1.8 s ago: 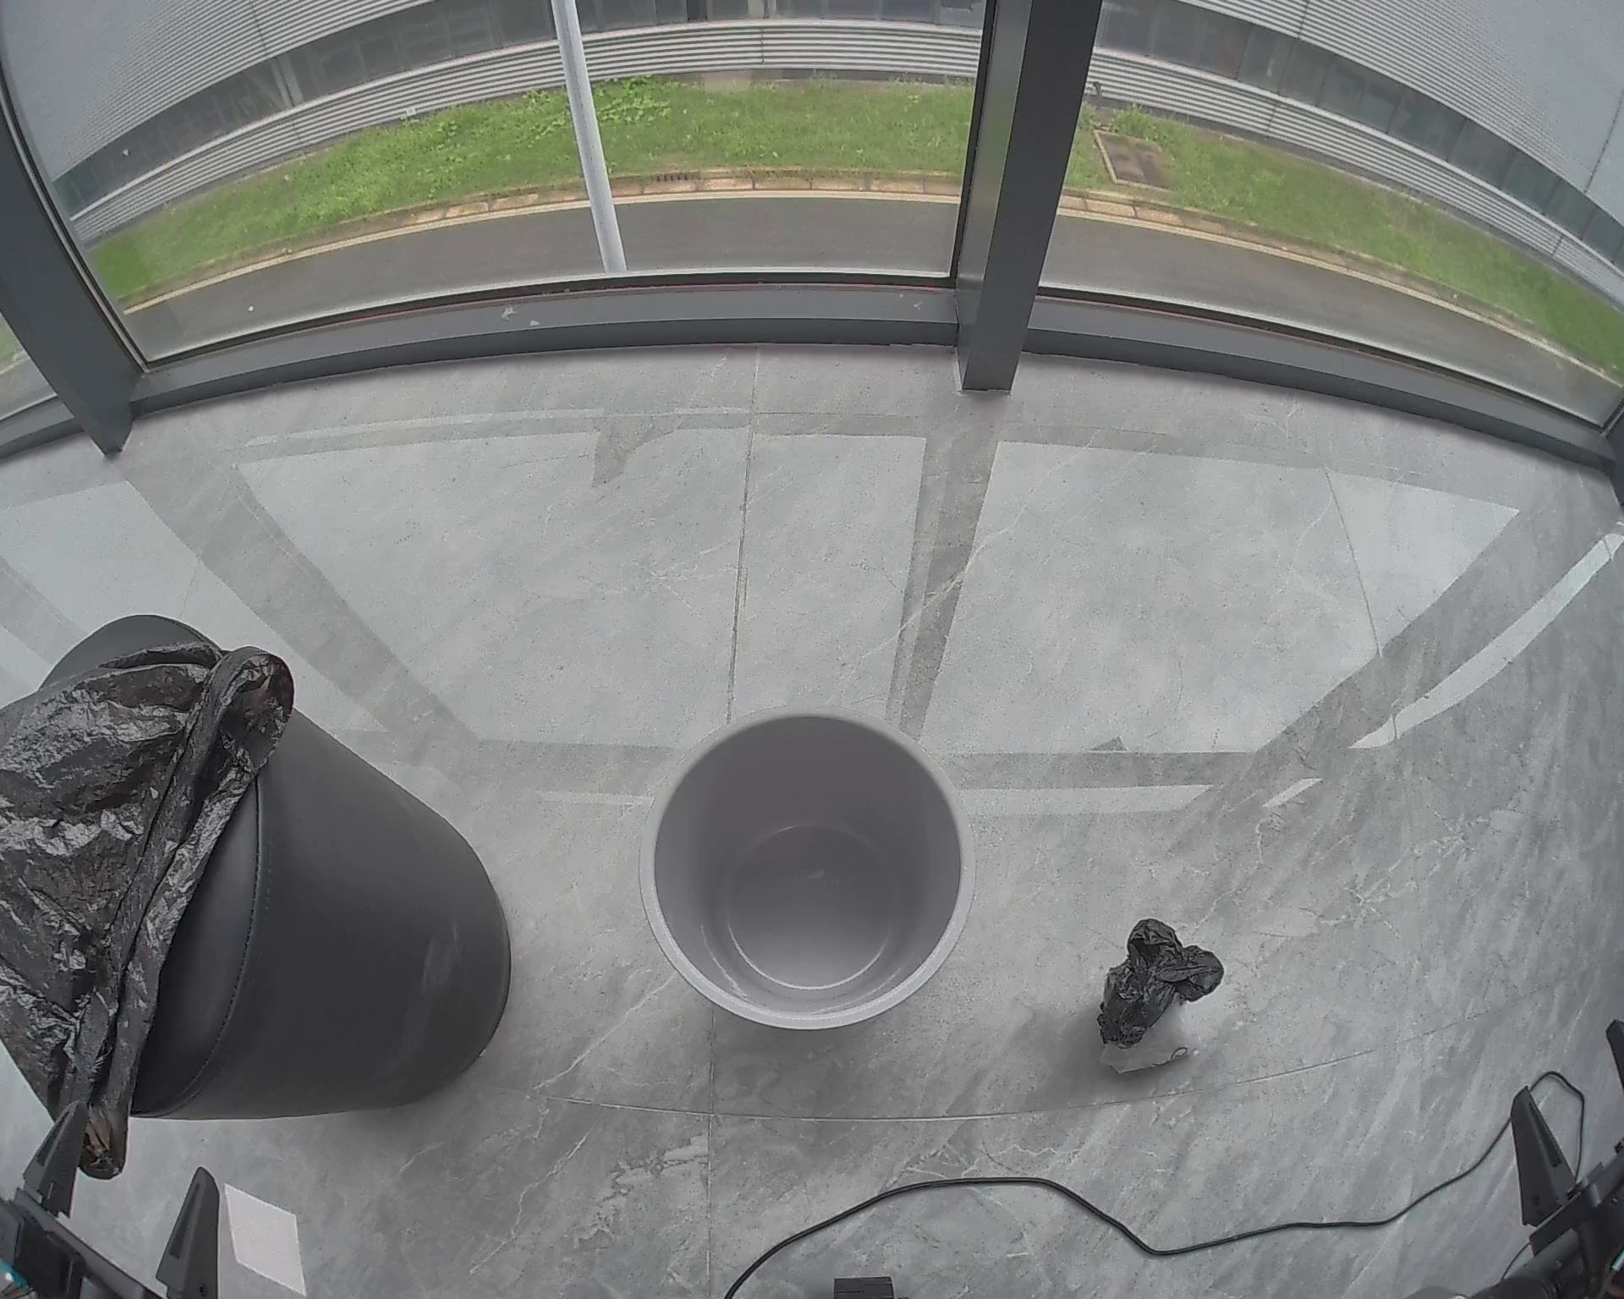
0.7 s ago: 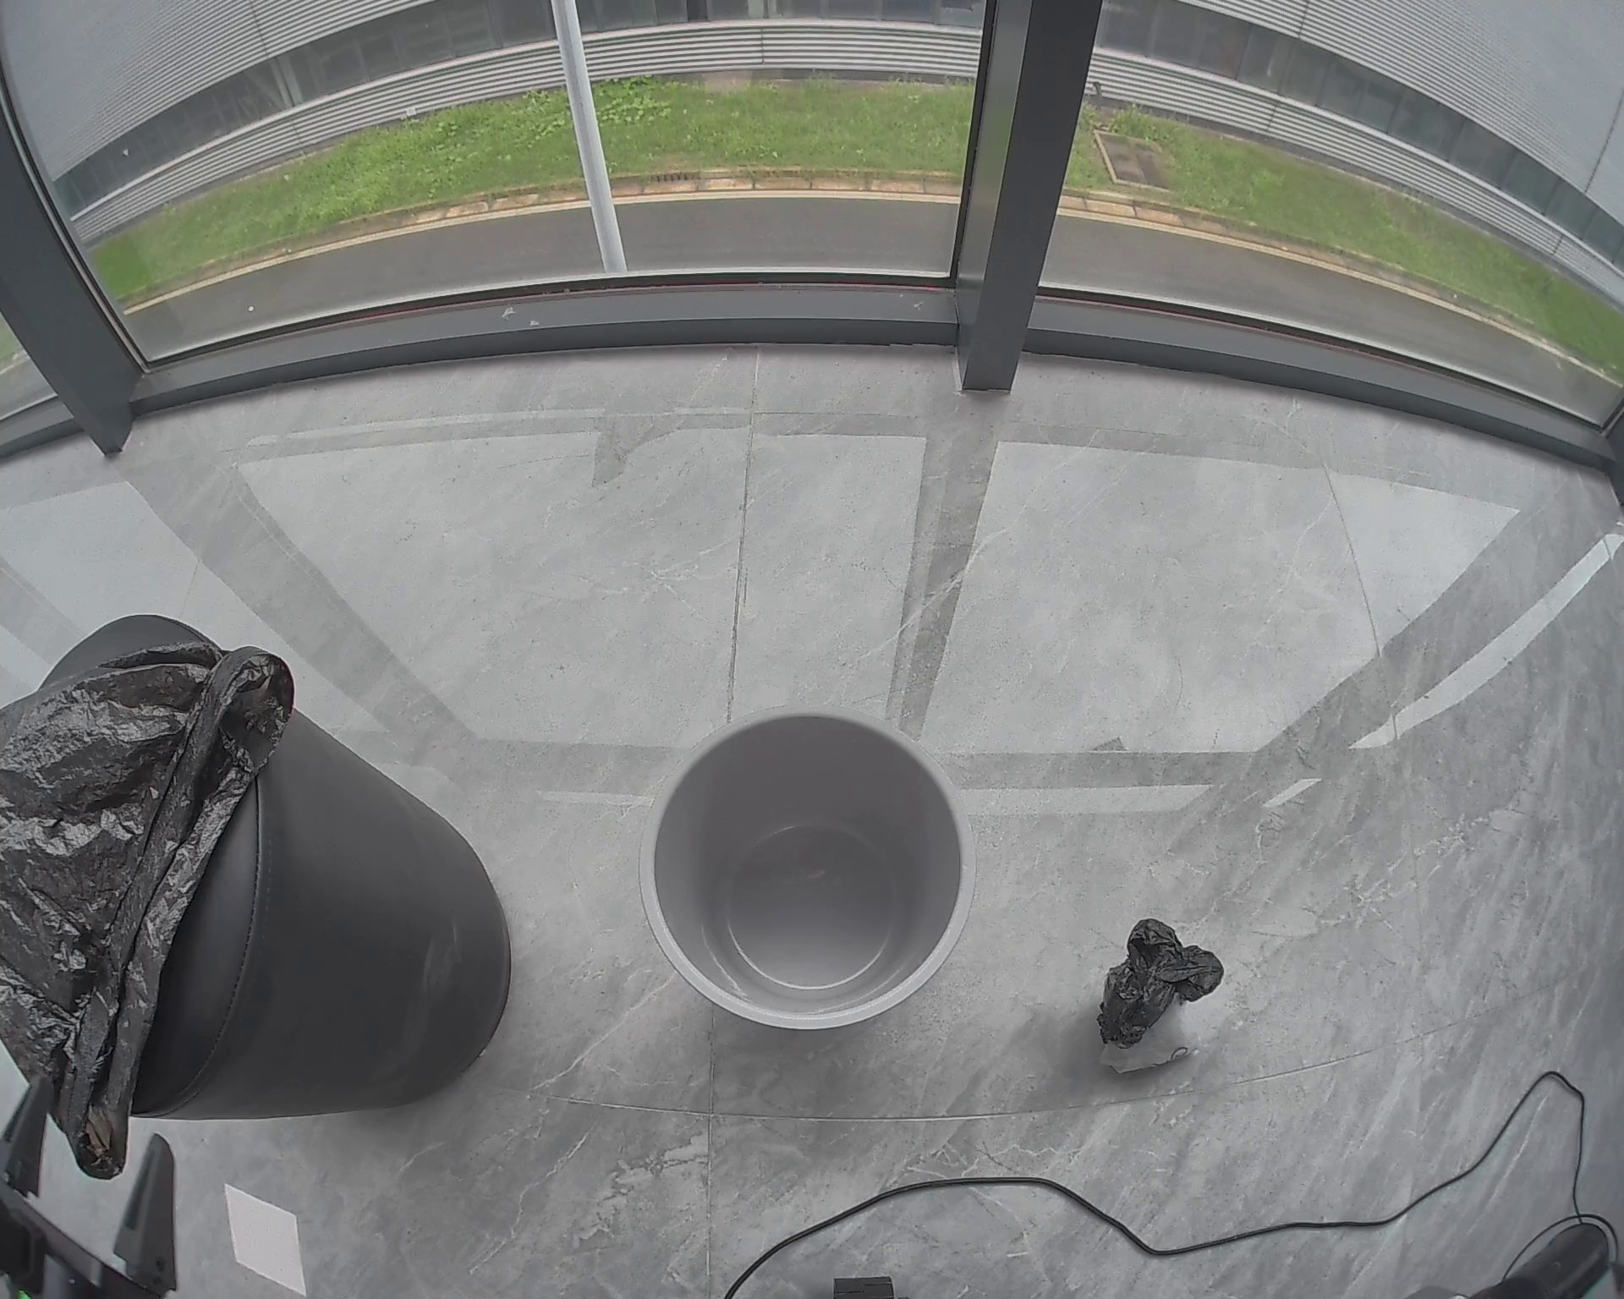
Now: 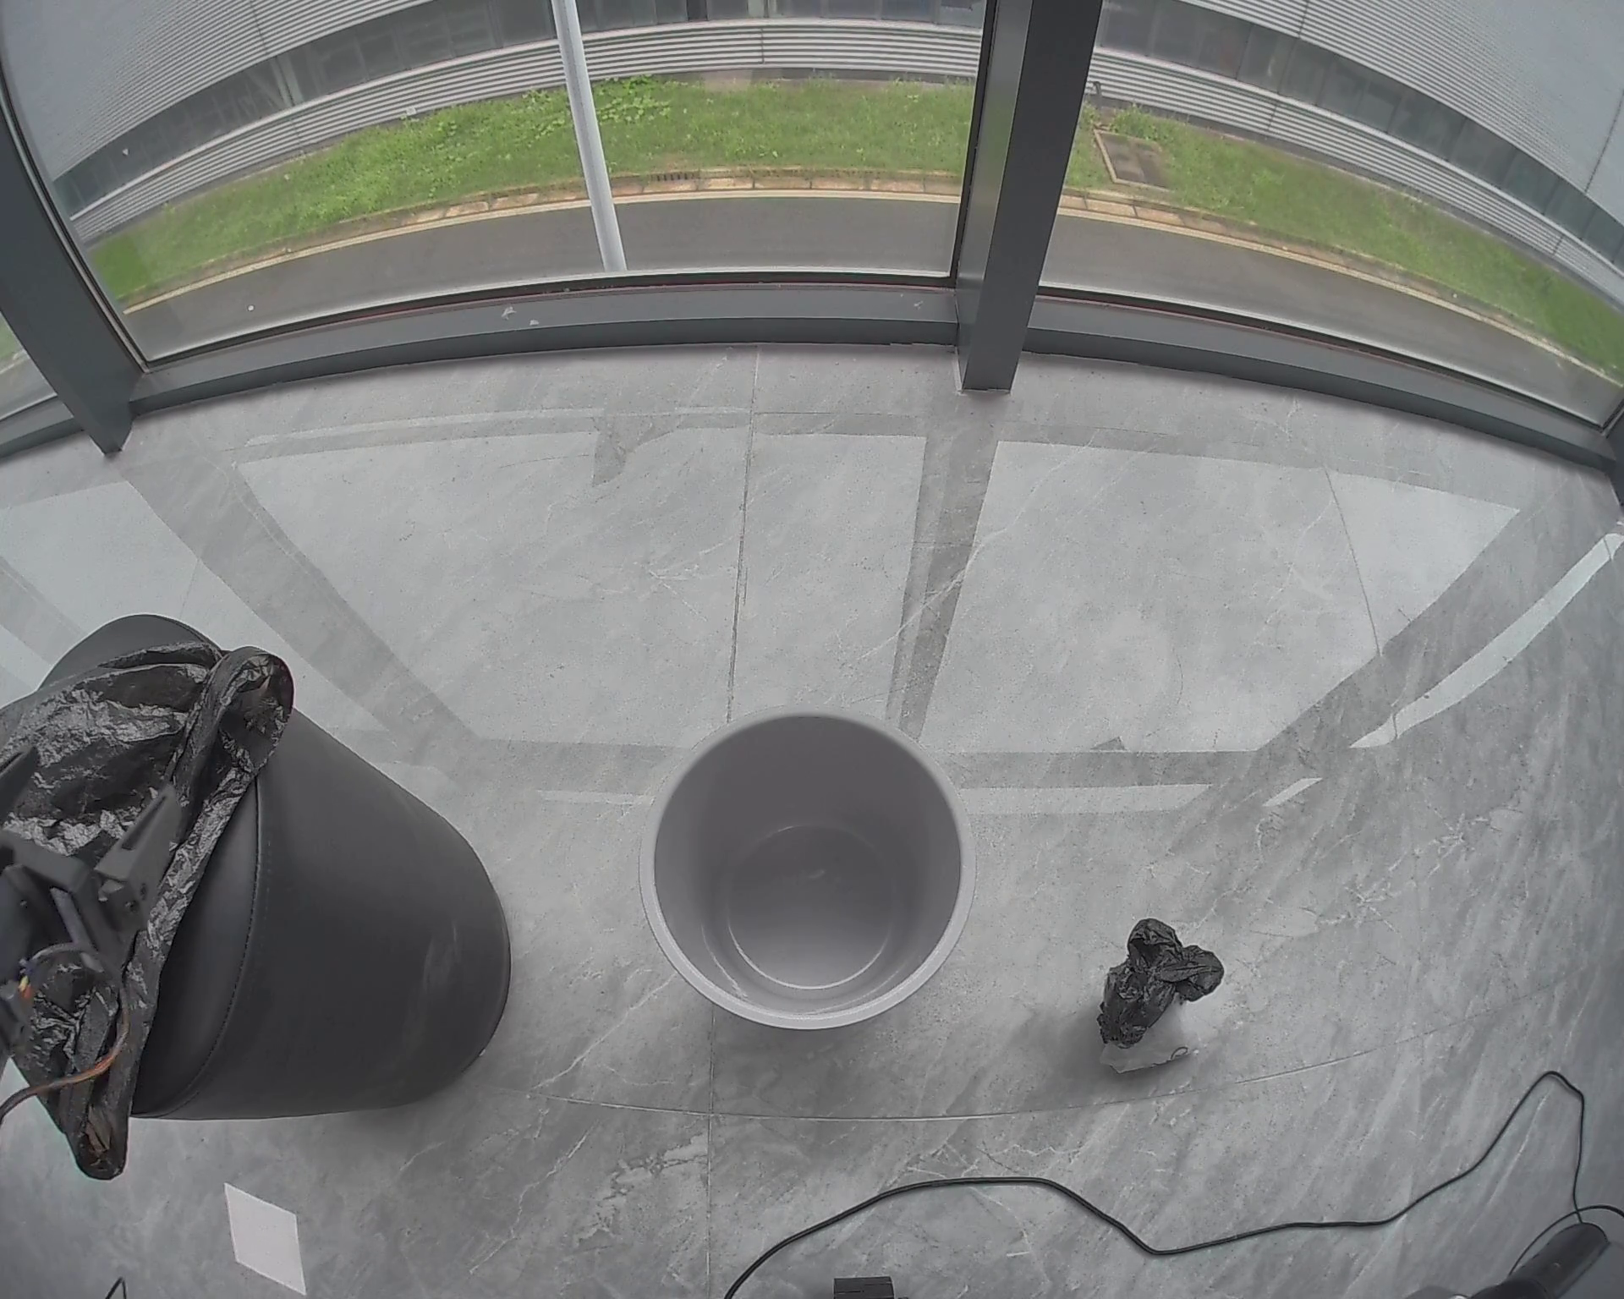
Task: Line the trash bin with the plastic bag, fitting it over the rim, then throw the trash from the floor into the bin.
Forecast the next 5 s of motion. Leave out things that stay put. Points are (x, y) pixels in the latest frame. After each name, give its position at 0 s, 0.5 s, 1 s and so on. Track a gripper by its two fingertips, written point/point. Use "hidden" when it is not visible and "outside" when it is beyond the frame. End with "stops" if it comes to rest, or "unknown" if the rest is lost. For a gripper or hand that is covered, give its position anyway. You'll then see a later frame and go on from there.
black plastic bin liner: (107, 850) (107, 850) (107, 850) (107, 849) (107, 848) (107, 847) (107, 845) (154, 805) (214, 755) (274, 705) (579, 462)
robot's left gripper: (40, 752)/(169, 792) (136, 668)/(274, 721) (154, 637)/(294, 686) (142, 633)/(281, 682) (125, 655)/(260, 704) (119, 622)/(250, 655) (158, 649)/(223, 667) (172, 575)/(178, 575) (296, 476)/(302, 473) (360, 352)/(366, 344) (362, 150)/(367, 138)
robot's right gripper: outside (1540, 805)/(1604, 803) (1543, 823)/(1605, 819) (1542, 835)/(1604, 829) (1540, 840)/(1603, 834) (1537, 846)/(1600, 839) (1534, 852)/(1598, 844) (1541, 836)/(1603, 828) (1572, 603)/(1619, 652) (1309, 559)/(1406, 612) (1119, 622)/(1253, 646)

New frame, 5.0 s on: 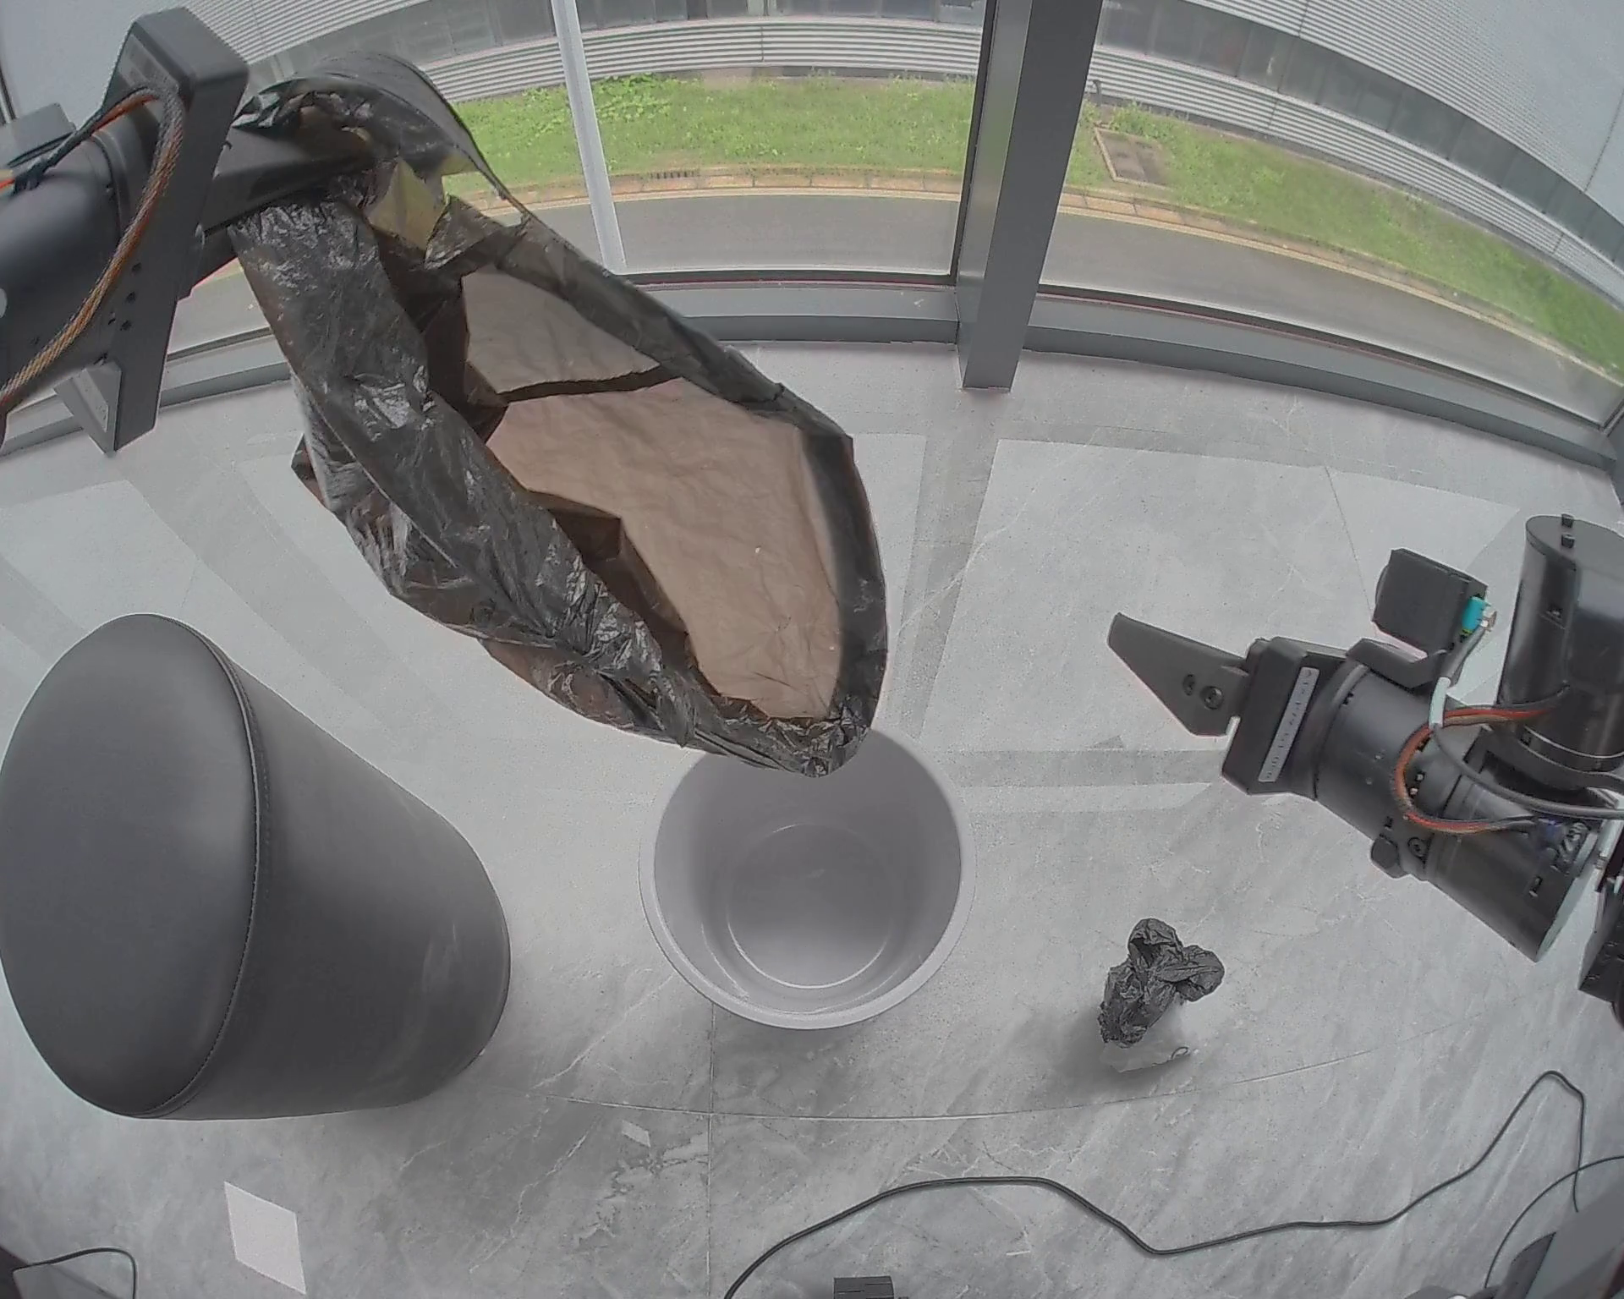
black plastic bin liner: (579, 462) (477, 464) (498, 462) (601, 458) (573, 426) (576, 436) (563, 436) (647, 536) (730, 636) (888, 756) (884, 828)
robot's left gripper: (362, 150)/(367, 138) (391, 141)/(396, 129) (533, 147)/(539, 134) (613, 104)/(620, 87) (558, 60)/(563, 41) (559, 67)/(564, 49) (547, 60)/(552, 41) (541, 119)/(546, 101) (596, 346)/(601, 332) (736, 722)/(742, 715) (771, 877)/(777, 872)
robot's right gripper: (1119, 622)/(1253, 646) (869, 717)/(1031, 708) (746, 871)/(921, 828) (714, 874)/(880, 835) (697, 810)/(868, 780) (626, 788)/(823, 748) (673, 819)/(714, 808) (711, 816)/(719, 813) (866, 828)/(873, 827) (1002, 761)/(1008, 764) (985, 842)/(990, 845)

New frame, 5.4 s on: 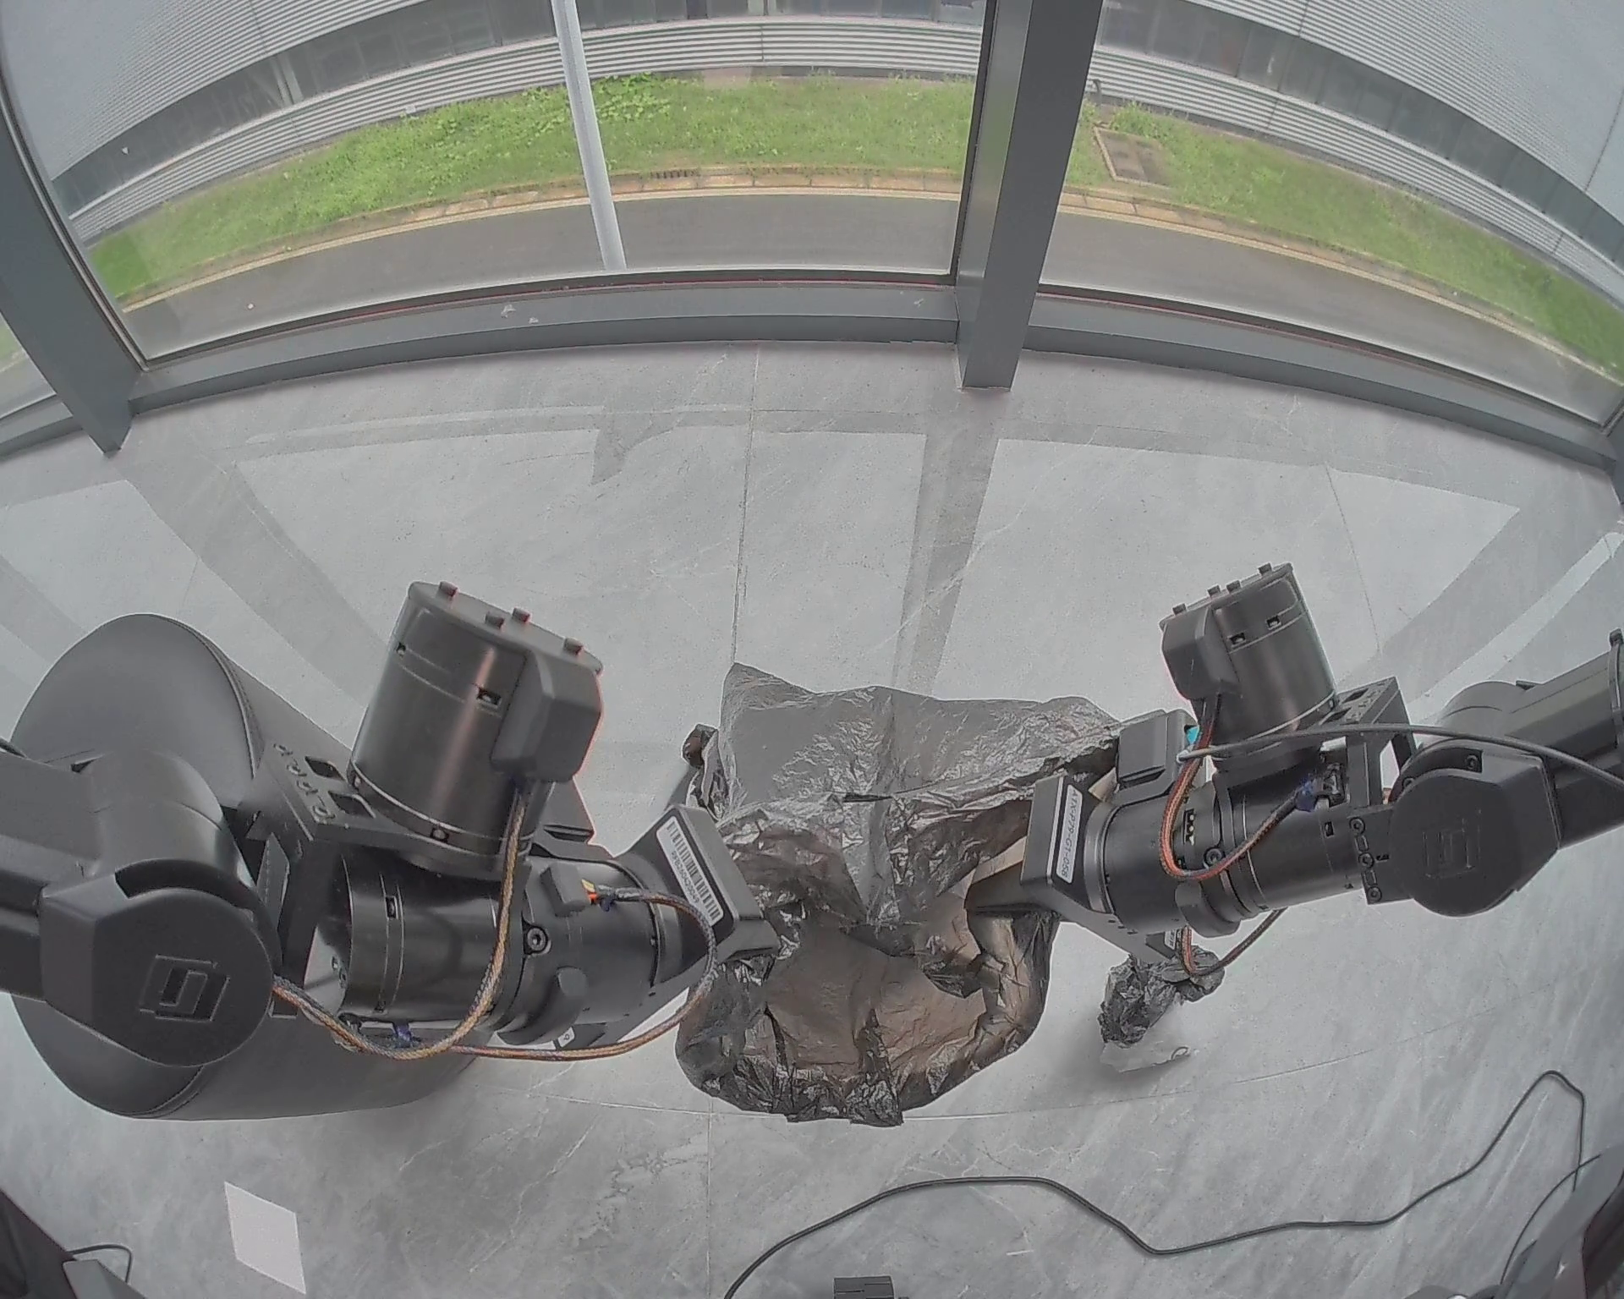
black plastic bin liner: (881, 885) (893, 995) (909, 974) (924, 923) (900, 911) (859, 898) (832, 890) (828, 887) (829, 885) (830, 883) (801, 882)
grey round trash bin: (804, 870) (804, 870) (804, 870) (804, 870) (804, 870) (804, 870) (804, 870) (804, 870) (804, 870) (804, 870) (758, 872)
robot's left gripper: (771, 946)/(777, 941) (771, 1015)/(778, 1010) (823, 988)/(829, 984) (814, 936)/(819, 933) (778, 898)/(783, 894) (708, 845)/(712, 841) (672, 836)/(677, 833) (638, 824)/(643, 821) (654, 834)/(658, 832) (663, 844)/(671, 839) (630, 875)/(733, 815)
robot's right gripper: (971, 900)/(976, 903) (988, 978)/(993, 980) (1002, 906)/(1006, 908) (1005, 887)/(1009, 889) (990, 900)/(994, 901) (952, 875)/(957, 876) (939, 895)/(943, 896) (956, 884)/(960, 885) (970, 883)/(974, 884) (971, 874)/(975, 875) (922, 871)/(1020, 881)

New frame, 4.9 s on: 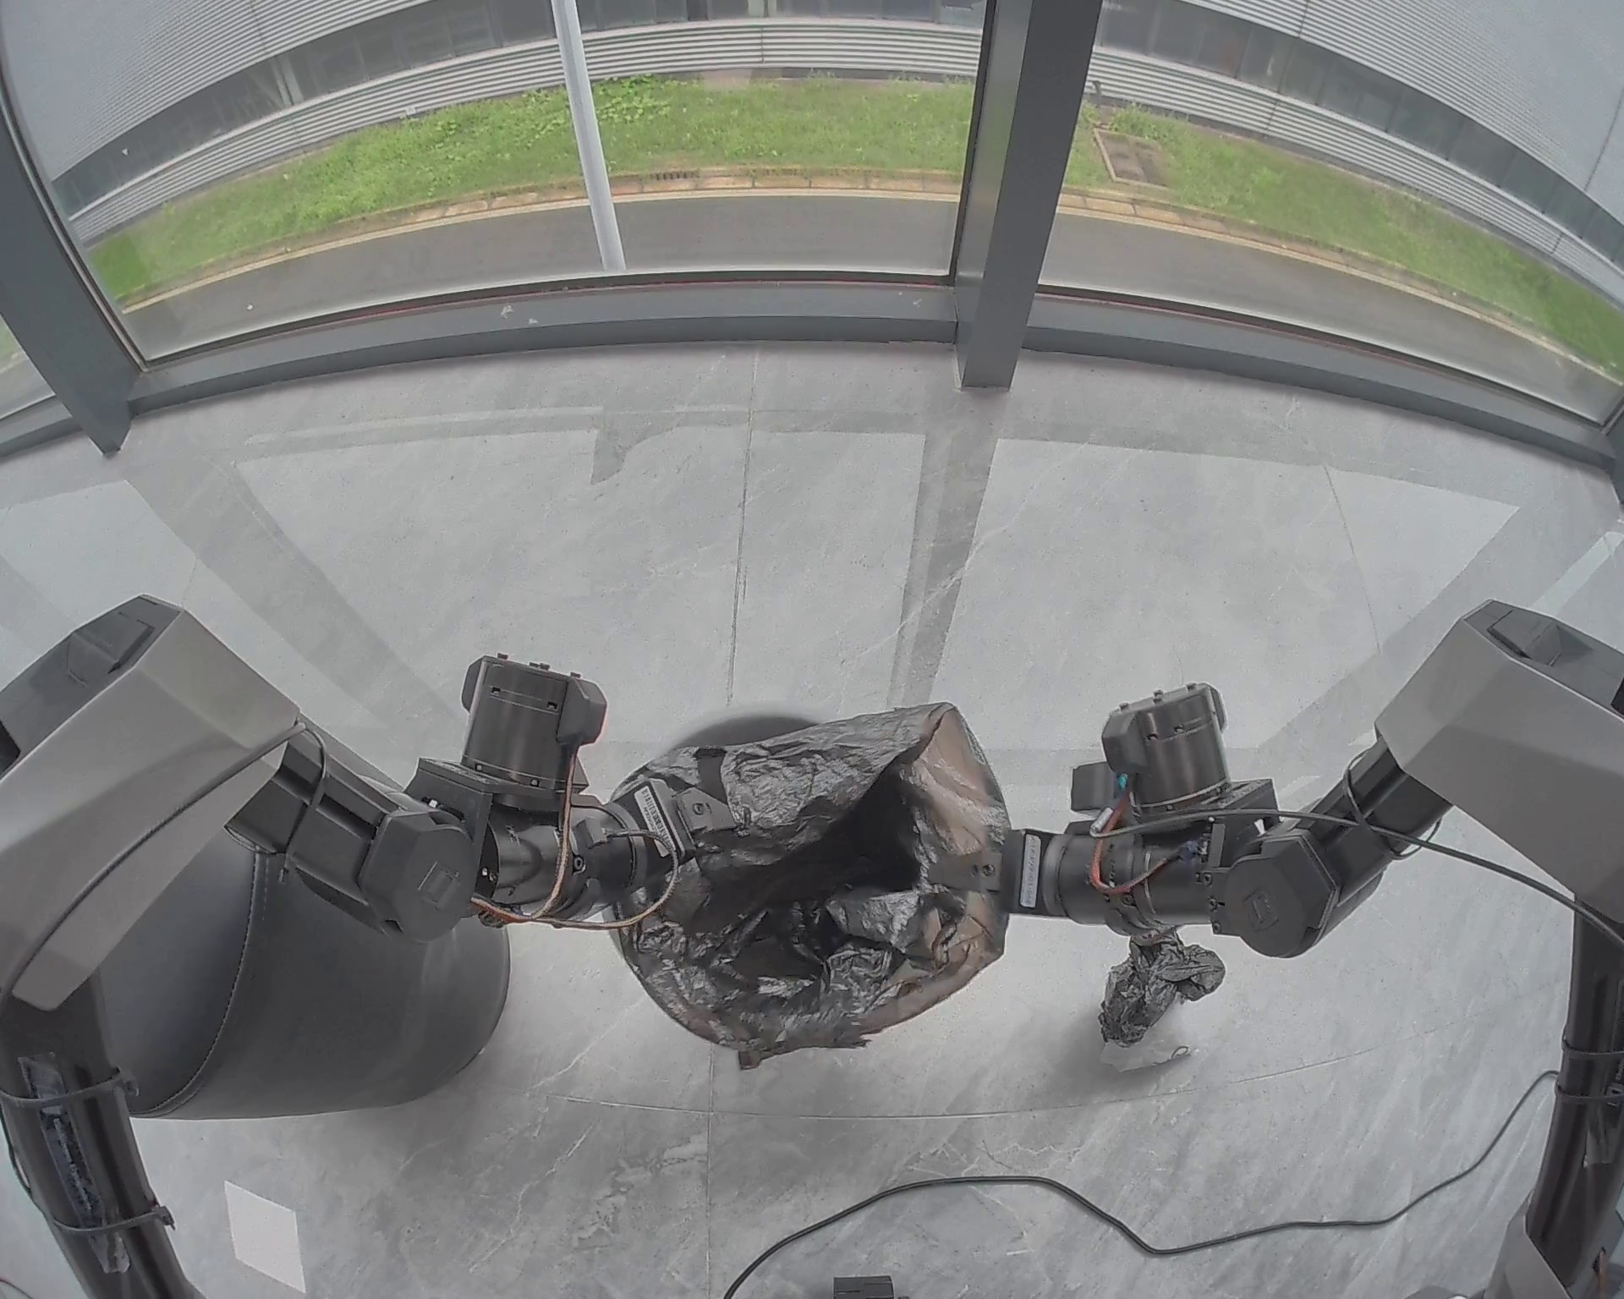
black plastic bin liner: (809, 880) (769, 888) (779, 890) (774, 888) (770, 886) stops
grey round trash bin: (766, 870) (726, 878) stops
robot's left gripper: (628, 875)/(731, 816) (628, 867)/(732, 807) (680, 848)/(793, 787) (613, 814)/(719, 745) (556, 808)/(650, 731) (687, 922)/(798, 850) (691, 922)/(810, 862) (653, 906)/(779, 854) (628, 898)/(754, 854) (606, 849)/(729, 806) (581, 854)/(699, 810)

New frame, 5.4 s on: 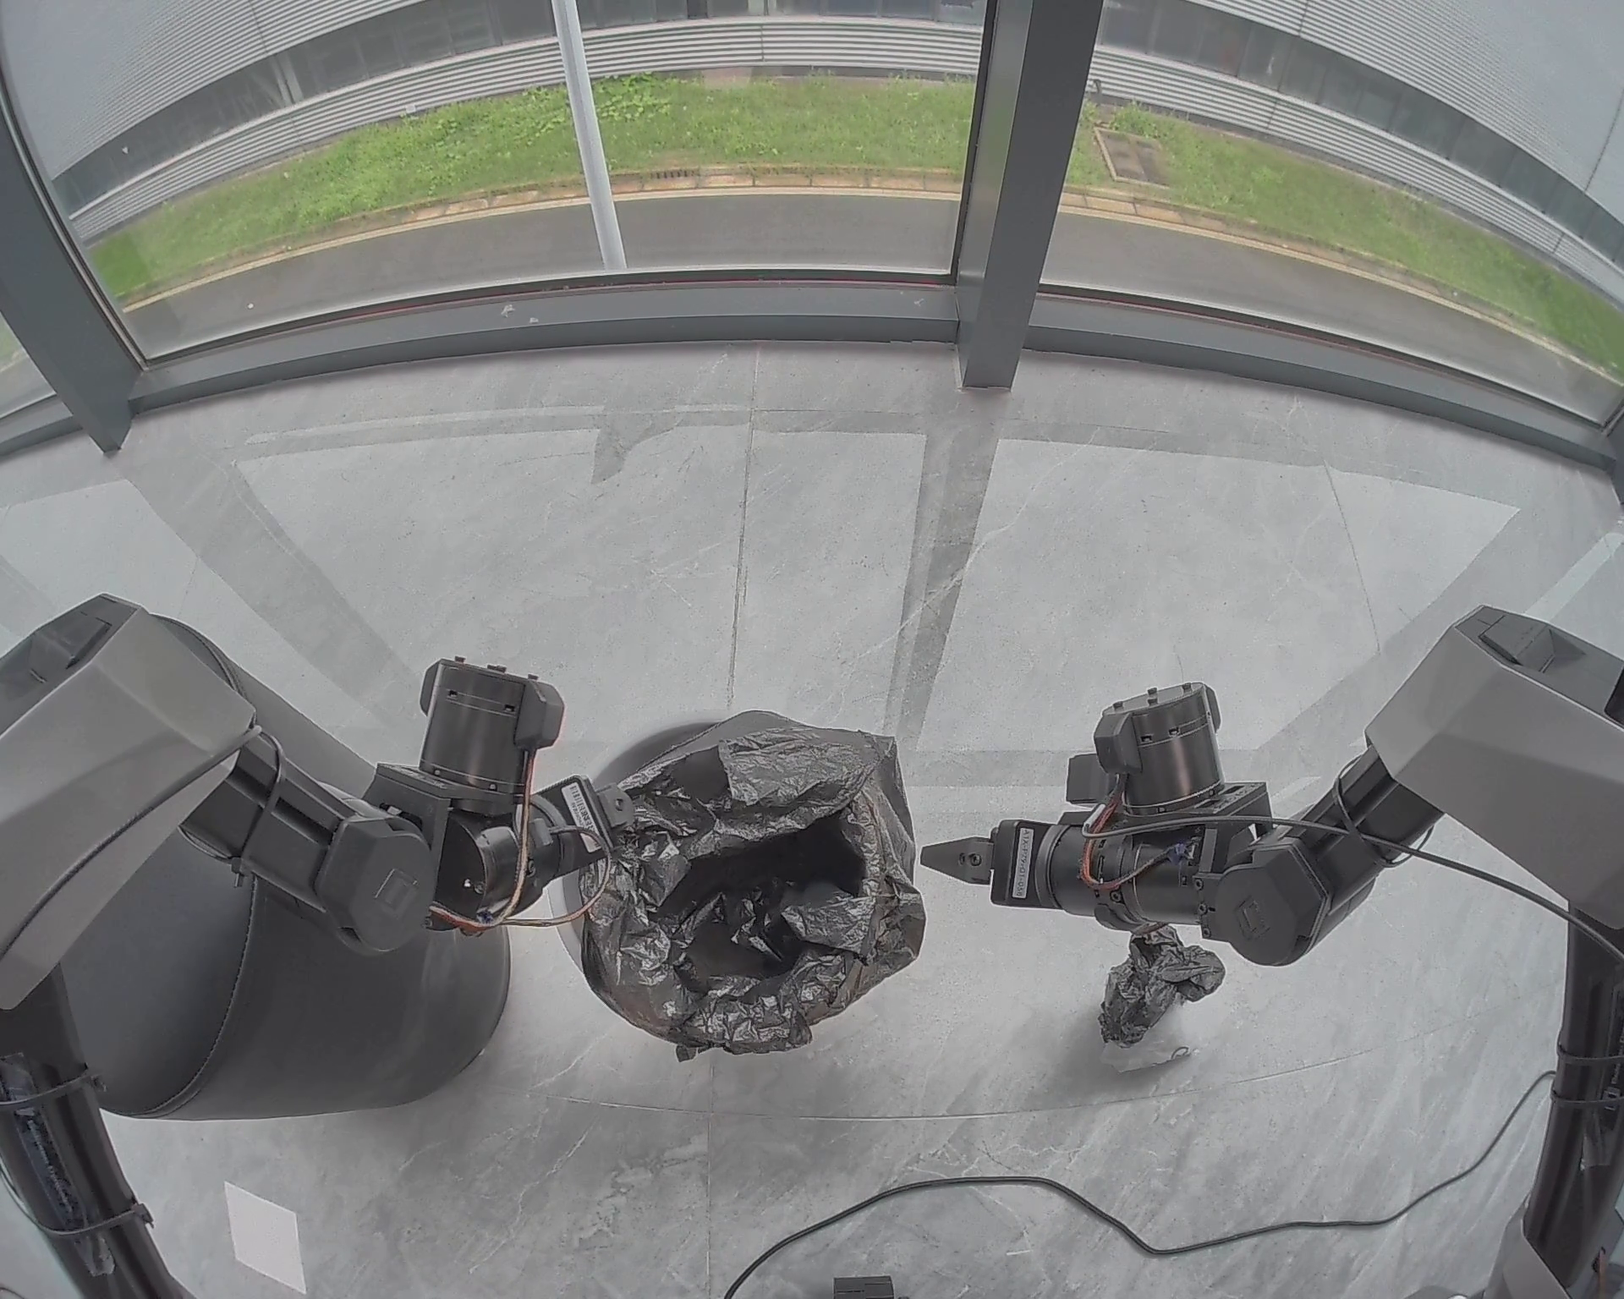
black plastic bin liner: (754, 880) (750, 879) (747, 878) (742, 876) (737, 874) (731, 872) (717, 868) (705, 865) (700, 863) (698, 863) (710, 870)
grey round trash bin: (721, 878) (723, 878) (725, 878) (723, 876) (720, 874) (716, 871) (706, 864) (697, 857) (693, 855) (690, 855) (703, 863)
robot's left gripper: (517, 856)/(629, 807) (495, 871)/(606, 822) (493, 890)/(601, 842) (487, 901)/(592, 854) (476, 883)/(580, 832) (468, 866)/(571, 813) (459, 864)/(559, 809) (443, 842)/(544, 783) (439, 840)/(537, 781) (423, 839)/(518, 777) (439, 872)/(531, 813)

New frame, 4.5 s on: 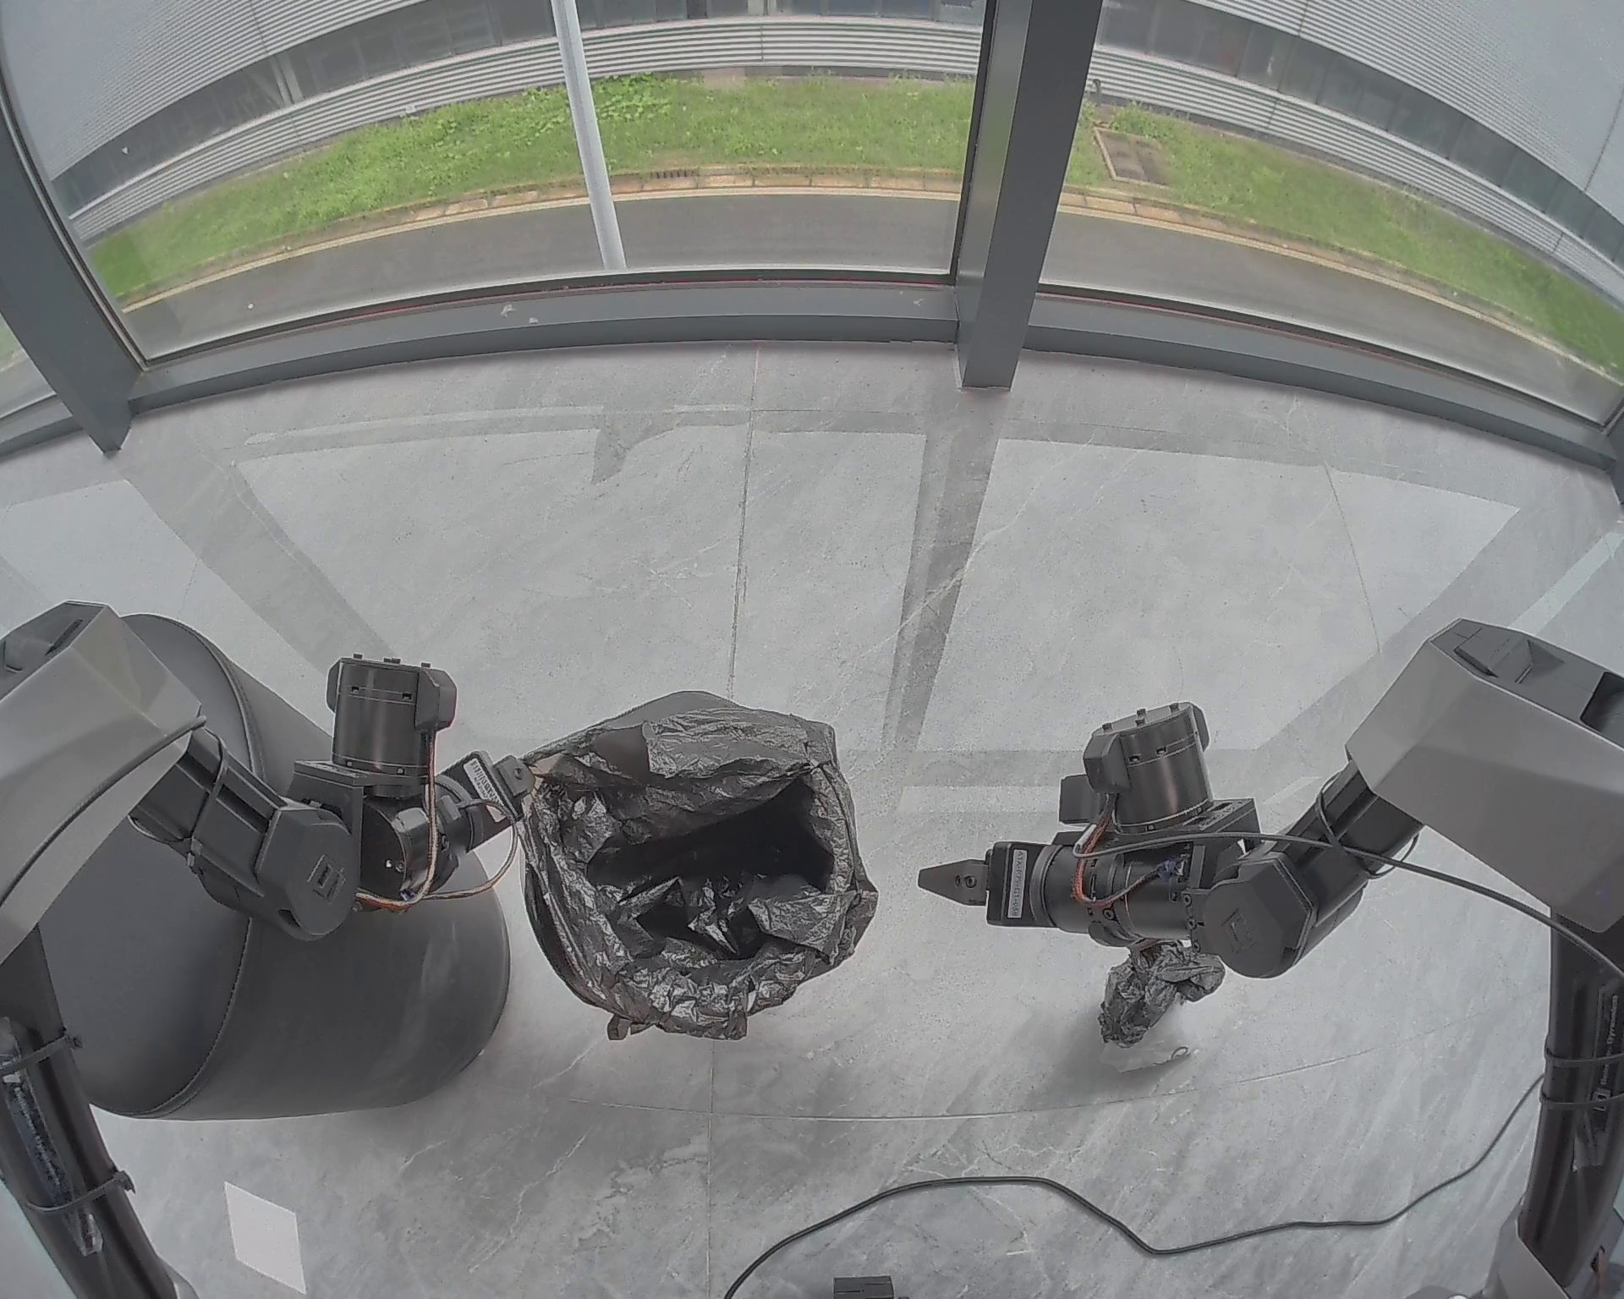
black plastic bin liner: (698, 863) (710, 870) (758, 892) (811, 907) (839, 910) (868, 913) stops
grey round trash bin: (690, 855) (703, 863) (754, 885) (810, 903) (838, 908) (865, 913) stops
robot's left gripper: (423, 839)/(518, 777) (439, 872)/(531, 813) (487, 928)/(581, 872) (567, 980)/(665, 927) (609, 1022)/(706, 974) (621, 993)/(718, 944) (616, 968)/(712, 916) (651, 928)/(731, 844) (687, 880)/(764, 785) (696, 946)/(775, 863) (706, 968)/(785, 889)

